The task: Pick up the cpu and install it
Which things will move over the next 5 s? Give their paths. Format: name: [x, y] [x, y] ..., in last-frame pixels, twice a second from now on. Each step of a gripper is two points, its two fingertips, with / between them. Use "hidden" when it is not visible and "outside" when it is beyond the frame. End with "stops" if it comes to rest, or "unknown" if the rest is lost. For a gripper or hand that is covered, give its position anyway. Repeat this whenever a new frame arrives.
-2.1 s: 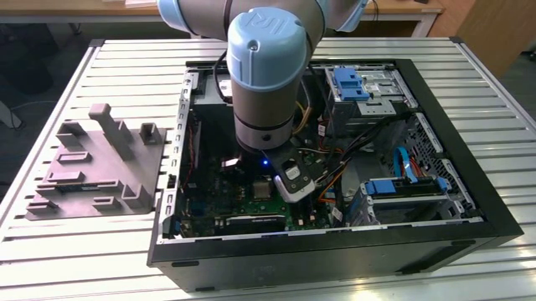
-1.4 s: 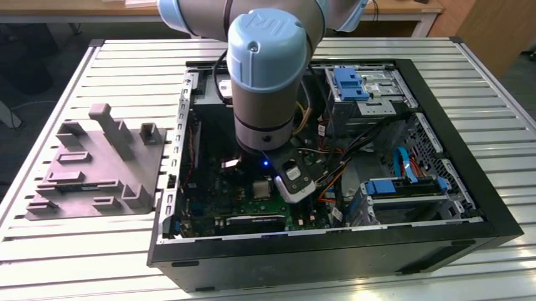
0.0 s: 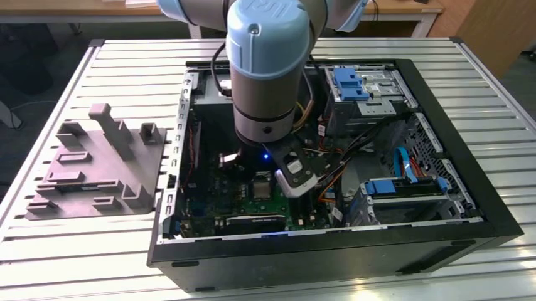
gripper: [276, 187]/[253, 190] [270, 188]/[259, 189] [265, 188]/[264, 188] stops

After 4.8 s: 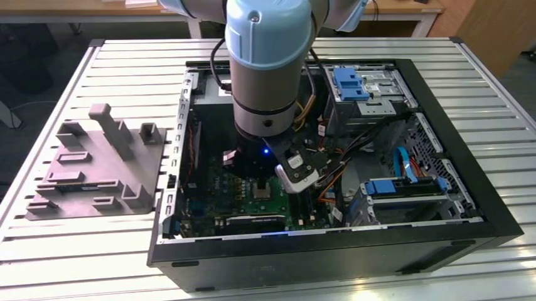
gripper: [264, 186]/[264, 186] [264, 183]/[264, 183] [264, 178]/[264, 178] [264, 177]/[264, 177] [264, 177]/[264, 177] [264, 178]/[264, 178] [264, 177]/[263, 177] [266, 174]/[266, 174] [272, 174]/[271, 174] stops

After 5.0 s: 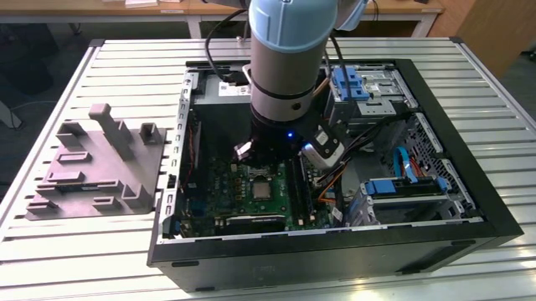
gripper: [274, 172]/[274, 172] [273, 172]/[273, 173] [272, 173]/[272, 173] [272, 174]/[272, 174] [272, 174]/[272, 174] [272, 174]/[271, 174] [271, 173]/[271, 174] [273, 169]/[273, 169] [276, 166]/[276, 166] [279, 164]/[278, 164] [280, 159]/[280, 159]

